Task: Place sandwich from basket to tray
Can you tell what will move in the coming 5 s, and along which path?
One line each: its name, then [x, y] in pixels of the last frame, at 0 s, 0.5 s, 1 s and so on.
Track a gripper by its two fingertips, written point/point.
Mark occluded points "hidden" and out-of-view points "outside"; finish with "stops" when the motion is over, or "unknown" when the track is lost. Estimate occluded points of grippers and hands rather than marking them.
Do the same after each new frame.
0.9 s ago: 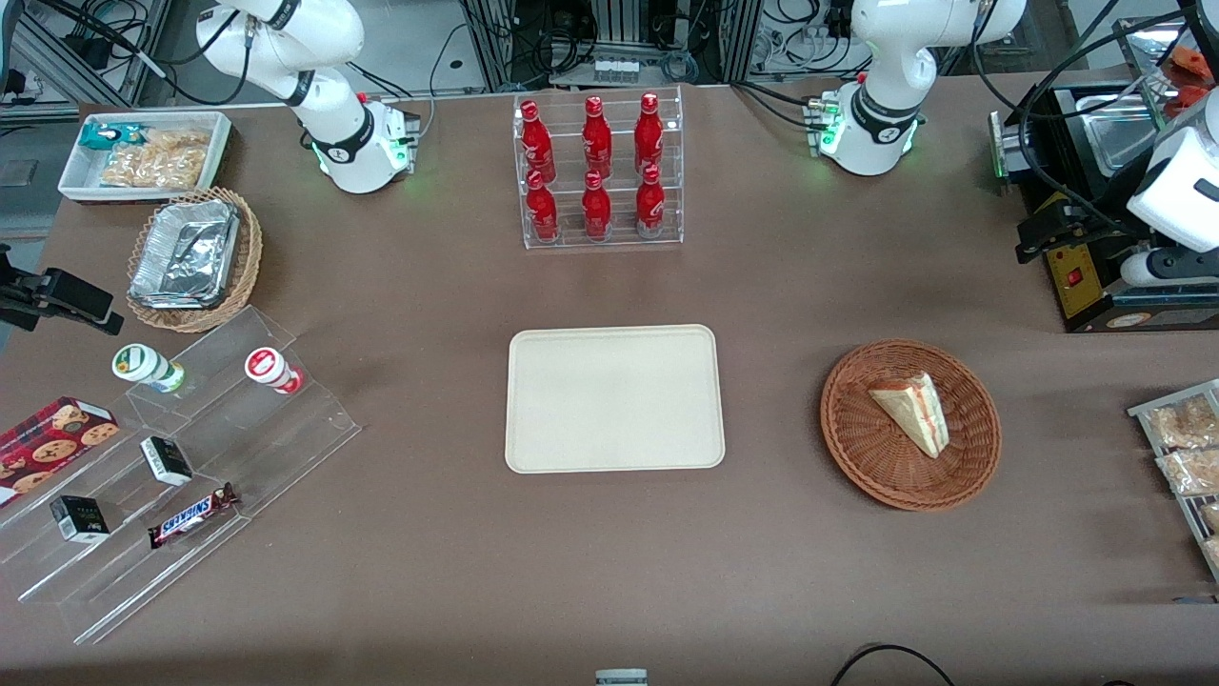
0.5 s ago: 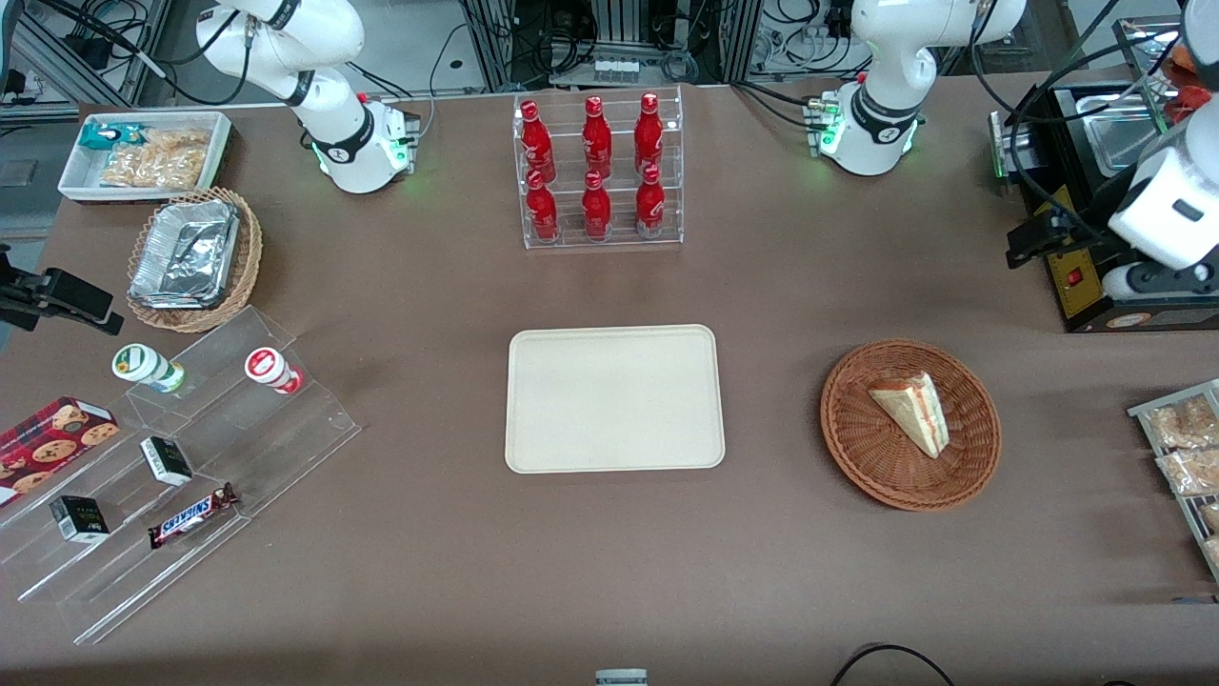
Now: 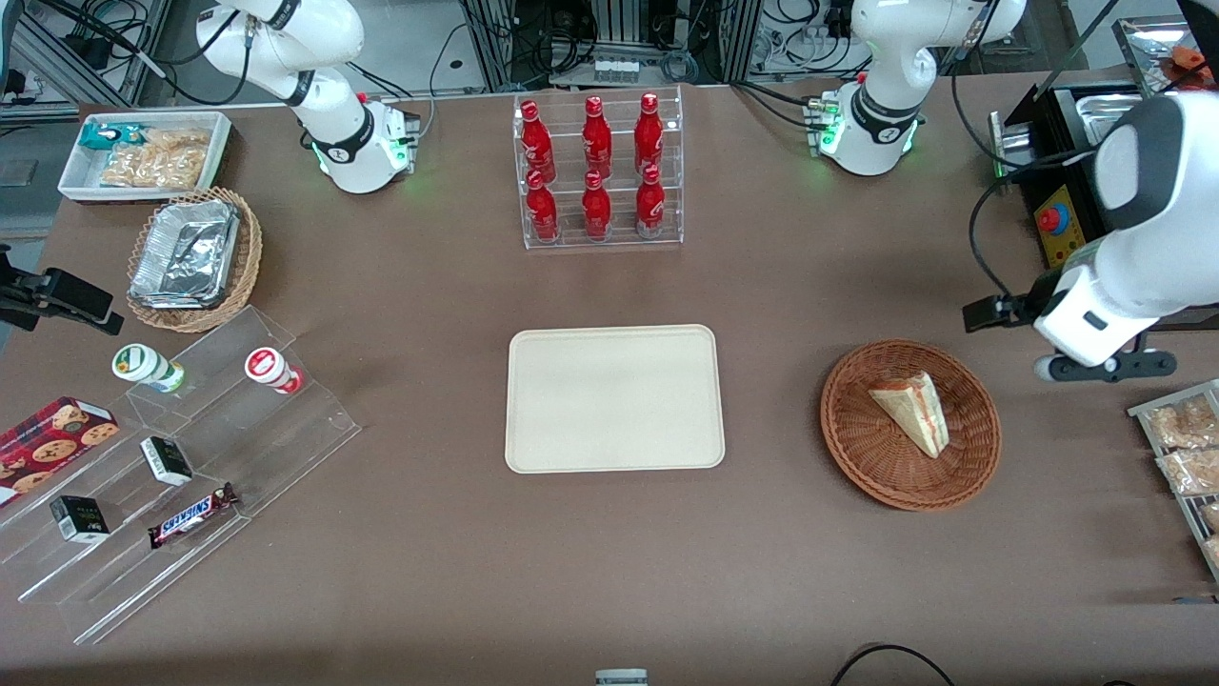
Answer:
triangular sandwich: [914, 410] [914, 410] [914, 410] [914, 410] [914, 410] [903, 406] [850, 407] [746, 405] [698, 400] [650, 396] [613, 393]
gripper: [970, 326]/[1037, 321] [931, 369]/[988, 362] [917, 390]/[958, 363] [907, 409]/[937, 373] [914, 413]/[929, 391] [918, 401]/[922, 395] [856, 395]/[862, 393] [732, 389]/[737, 388] [634, 376]/[640, 375] [613, 379]/[618, 378] [595, 386]/[635, 378]

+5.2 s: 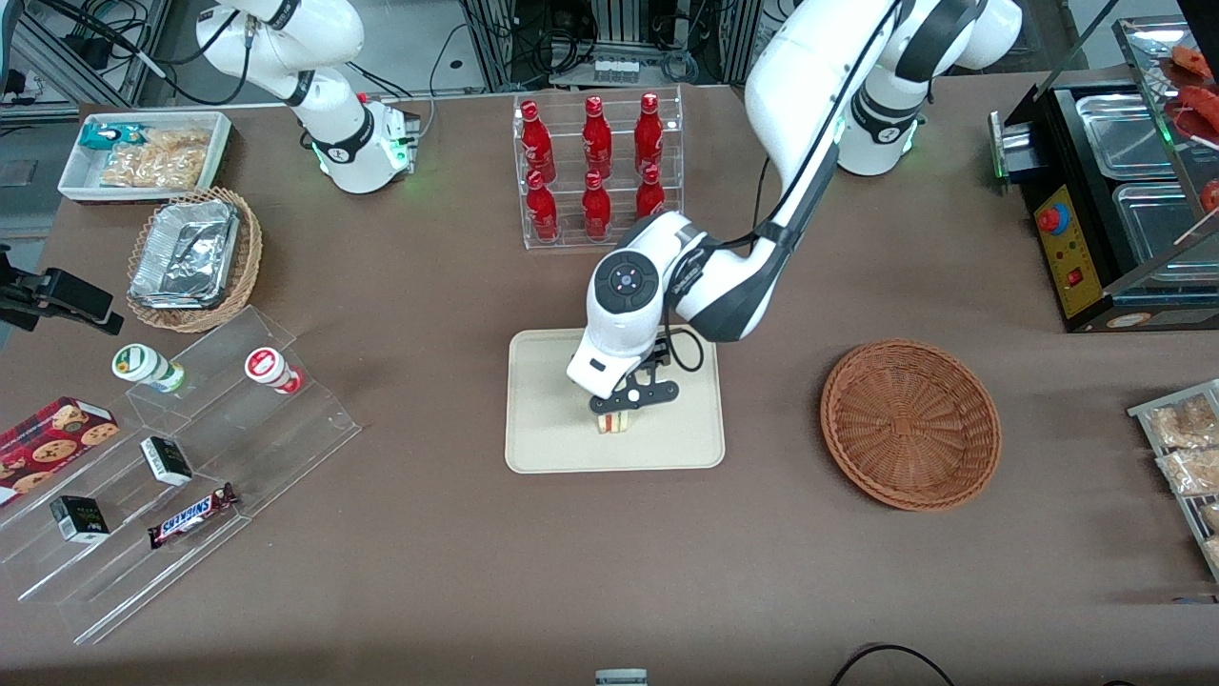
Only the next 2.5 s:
gripper: [596, 381]/[647, 371] [673, 373]/[729, 352] [757, 383]/[813, 359] [850, 342]/[913, 328] [958, 285]/[1026, 282] [1015, 264]/[1091, 261]

